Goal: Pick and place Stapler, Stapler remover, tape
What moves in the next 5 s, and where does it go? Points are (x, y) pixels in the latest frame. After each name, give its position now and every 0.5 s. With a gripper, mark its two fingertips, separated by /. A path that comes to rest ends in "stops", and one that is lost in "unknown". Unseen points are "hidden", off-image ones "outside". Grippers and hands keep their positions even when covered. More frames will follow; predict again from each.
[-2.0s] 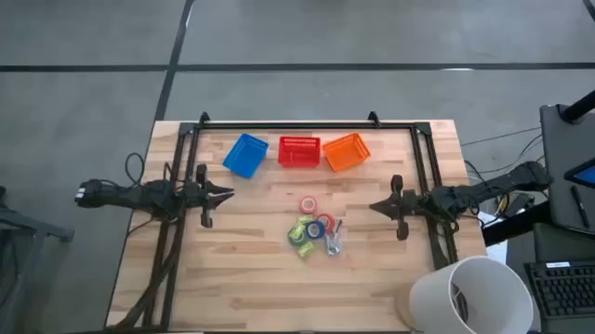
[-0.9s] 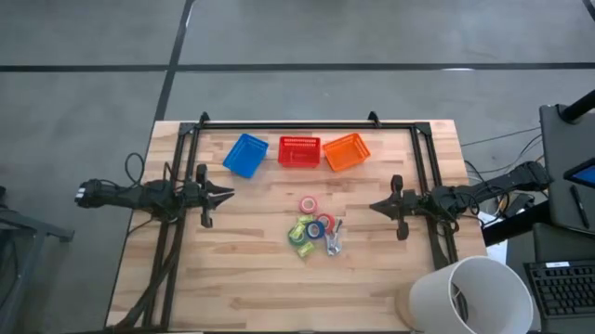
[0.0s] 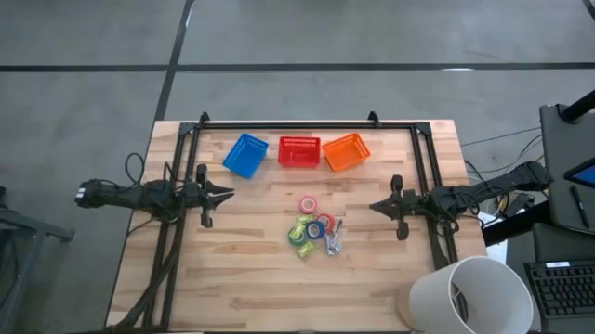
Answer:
robot's right gripper: (369, 207)/(369, 207) (369, 207)/(369, 207) (375, 194)/(375, 194) (369, 198)/(369, 198) (342, 201)/(342, 198) (320, 205)/(326, 194) (323, 211)/(328, 200) (321, 214)/(327, 203) (323, 219)/(328, 208) (325, 218)/(329, 210) (327, 215)/(328, 213)

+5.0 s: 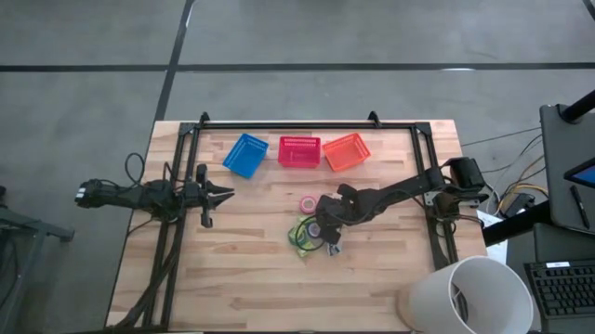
robot's right gripper: (327, 215)/(328, 213) (323, 204)/(324, 202) (326, 176)/(327, 174) (338, 150)/(340, 148) (349, 143)/(351, 142) (350, 144)/(353, 142) (349, 144)/(355, 141) (336, 145)/(344, 140) (310, 180)/(314, 173) (307, 196)/(310, 188) (307, 201)/(310, 192)

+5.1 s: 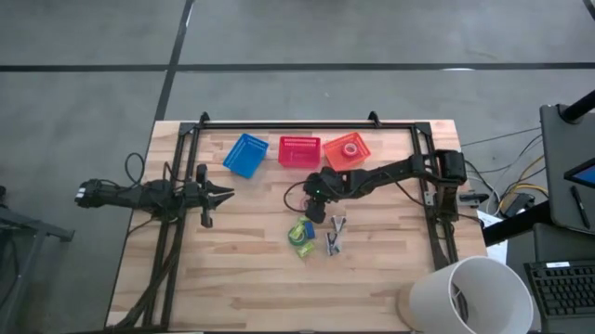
robot's right gripper: (307, 201)/(310, 193) (309, 201)/(310, 196) (307, 194)/(308, 192) (319, 166)/(320, 164) (343, 141)/(345, 140) (350, 141)/(353, 140) (353, 142)/(356, 141) (354, 142)/(356, 141) (353, 141)/(355, 140) (353, 141)/(355, 140) (352, 140)/(359, 136)

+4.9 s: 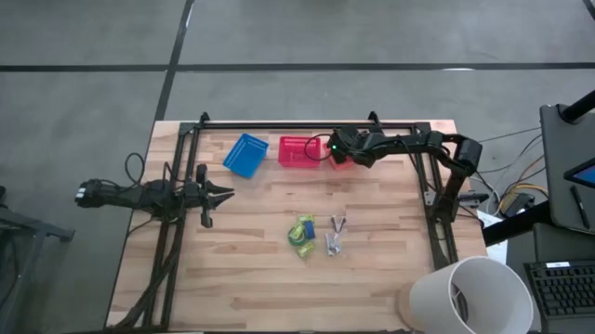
robot's right gripper: (352, 140)/(358, 137) (338, 148)/(347, 142) (311, 187)/(318, 181) (301, 222)/(309, 214) (301, 233)/(313, 224) (304, 232)/(317, 222) (305, 231)/(316, 222) (309, 231)/(317, 224) (315, 219)/(319, 215) (319, 195)/(322, 191) (332, 149)/(337, 146)

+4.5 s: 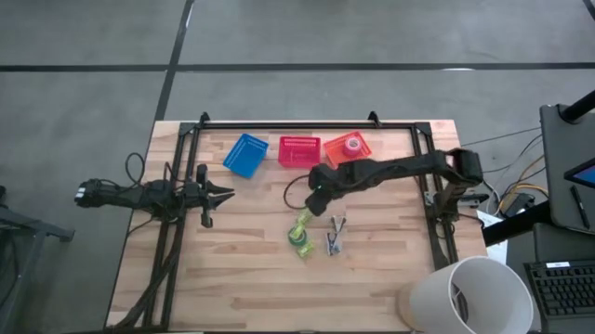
robot's right gripper: (319, 195)/(322, 191) (332, 149)/(337, 146) (336, 146)/(341, 143) (337, 149)/(342, 145) (335, 150)/(344, 143) (334, 150)/(343, 144) (311, 175)/(318, 166) (295, 224)/(294, 212) (300, 236)/(296, 225) stops

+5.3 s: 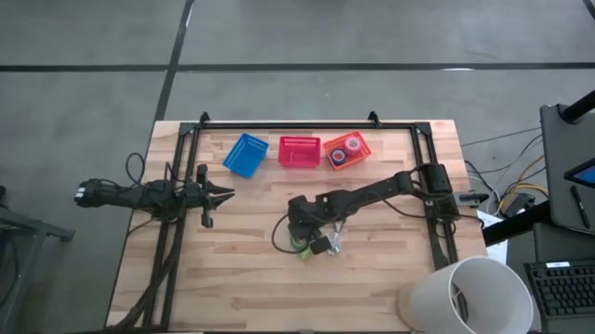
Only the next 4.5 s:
robot's right gripper: (299, 236)/(296, 229) (304, 229)/(303, 228) (303, 229)/(302, 226) (308, 226)/(306, 220) (311, 226)/(310, 219) (313, 222)/(313, 221) (304, 197)/(303, 195) (296, 157)/(297, 154) (299, 151)/(300, 149) (301, 149)/(304, 143)

